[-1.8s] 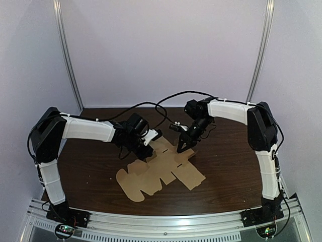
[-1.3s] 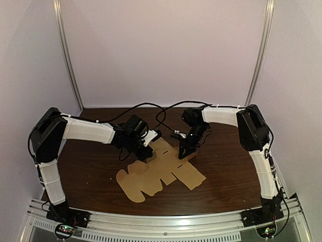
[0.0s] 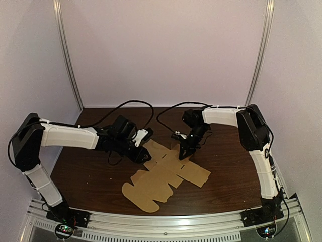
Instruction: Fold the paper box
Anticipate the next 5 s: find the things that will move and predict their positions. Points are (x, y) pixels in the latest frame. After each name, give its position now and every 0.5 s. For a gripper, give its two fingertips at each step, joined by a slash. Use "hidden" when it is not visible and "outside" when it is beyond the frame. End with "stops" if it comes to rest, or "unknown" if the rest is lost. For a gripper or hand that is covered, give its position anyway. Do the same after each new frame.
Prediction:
brown cardboard box blank: (164, 176) (164, 176) (165, 178) (167, 180) (171, 182) (173, 182) (174, 182) (174, 182) (180, 175) (187, 166) (187, 165)
left gripper: (148, 161)/(151, 158) (141, 164)/(144, 161) (146, 166)/(149, 163) (153, 168)/(156, 165) (156, 173)/(158, 170) (161, 176)/(163, 173) (165, 178)/(167, 175) (168, 179)/(170, 177) (174, 173)/(177, 171) (181, 163)/(184, 161) (180, 162)/(182, 160)
right gripper: (179, 159)/(181, 160) (179, 159)/(181, 160) (179, 159)/(181, 161) (179, 159)/(181, 161) (179, 159)/(181, 161) (179, 159)/(181, 161) (182, 154)/(186, 155) (187, 148)/(192, 149) (193, 151)/(200, 151) (200, 157)/(209, 157) (206, 154)/(213, 153)

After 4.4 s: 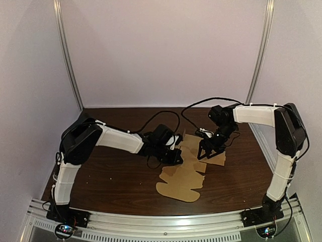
brown cardboard box blank: (187, 166) (188, 165) (183, 165) (172, 168) (161, 171) (158, 171) (162, 168) (164, 168) (171, 165) stops
left gripper: (181, 164)/(183, 161) (182, 162)/(185, 159) (174, 164)/(177, 161) (162, 165)/(164, 162) (149, 166)/(152, 163) (147, 170)/(151, 164) (154, 174)/(158, 166) (156, 173)/(160, 164) (163, 171)/(165, 164) (167, 169)/(168, 162) (168, 163)/(171, 160)
right gripper: (198, 159)/(207, 158) (206, 154)/(214, 153) (205, 154)/(209, 153) (191, 152)/(195, 151) (175, 151)/(181, 149) (172, 151)/(179, 149) (180, 153)/(189, 151) (186, 151)/(195, 151) (185, 155)/(194, 154) (187, 157)/(193, 156) (187, 157)/(192, 157)

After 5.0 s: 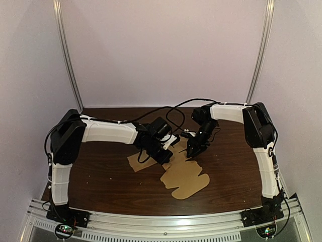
left gripper: (168, 163)/(171, 160) (168, 165)/(171, 161) (169, 165)/(172, 162) (170, 164)/(173, 161) (169, 165)/(172, 162) (169, 166)/(171, 163) (168, 166)/(171, 163) (168, 166)/(171, 163) (168, 166)/(171, 163) (168, 165)/(170, 161) (164, 150)/(167, 147)
right gripper: (187, 157)/(192, 157) (186, 157)/(192, 157) (180, 156)/(185, 157) (182, 155)/(188, 155) (188, 147)/(195, 146) (186, 148)/(194, 147) (182, 152)/(191, 151) (178, 153)/(187, 152) (176, 147)/(185, 148) (189, 129)/(197, 129) (188, 137)/(196, 137)

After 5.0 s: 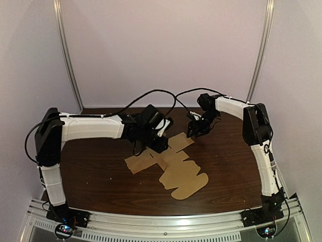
brown cardboard box blank: (170, 164) (170, 164) (170, 164) (170, 164) (170, 163) (170, 163) (170, 162) (168, 162) (166, 165) (163, 167) (162, 169)
left gripper: (165, 151)/(168, 147) (150, 146)/(153, 143) (141, 145)/(145, 142) (142, 147)/(145, 143) (144, 145)/(144, 141) (146, 144)/(144, 139) (147, 142)/(144, 137) (146, 142)/(143, 137) (144, 143)/(143, 139) (142, 143)/(142, 141) (144, 133)/(145, 131)
right gripper: (188, 137)/(196, 137) (190, 134)/(198, 134) (191, 134)/(200, 134) (190, 139)/(199, 139) (188, 146)/(197, 146) (185, 154)/(195, 153) (182, 156)/(192, 156) (180, 155)/(189, 156) (179, 154)/(186, 156) (178, 154)/(183, 155) (177, 154)/(180, 156)

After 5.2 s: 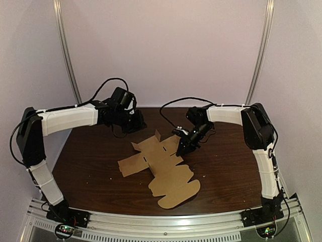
left gripper: (145, 128)/(147, 126) (160, 154)/(163, 153) (160, 158)/(163, 157) (161, 159)/(163, 158) (162, 149)/(165, 147) (154, 132)/(156, 130) (140, 134)/(142, 132) (135, 145)/(138, 142) (139, 149)/(143, 145) (142, 148)/(144, 143) (144, 145)/(143, 141)
right gripper: (177, 155)/(179, 156) (177, 155)/(179, 156) (177, 156)/(179, 158) (171, 161)/(175, 163) (182, 149)/(188, 150) (184, 137)/(191, 137) (180, 141)/(187, 142) (181, 146)/(188, 145) (182, 151)/(191, 151) (181, 157)/(190, 158) (178, 159)/(188, 160)

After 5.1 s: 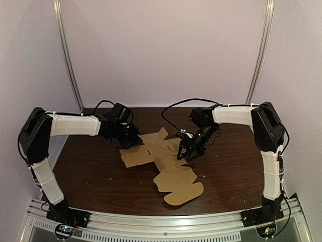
brown cardboard box blank: (167, 166) (167, 165) (164, 167) (163, 169) (164, 171) (166, 172) (166, 173) (165, 174) (164, 174) (161, 176) (159, 176)
left gripper: (144, 144)/(142, 141) (144, 143)/(142, 140) (143, 144)/(141, 141) (143, 143)/(143, 141) (146, 142)/(147, 139) (151, 143)/(154, 141) (158, 153)/(160, 151) (158, 157)/(161, 155) stops
right gripper: (178, 159)/(187, 161) (177, 161)/(187, 162) (176, 162)/(186, 162) (176, 163)/(185, 163) (177, 163)/(182, 164) (178, 163)/(181, 164) (179, 165)/(181, 166) (177, 164)/(179, 165) (177, 164)/(179, 165) (176, 166)/(178, 167) (175, 167)/(177, 168)

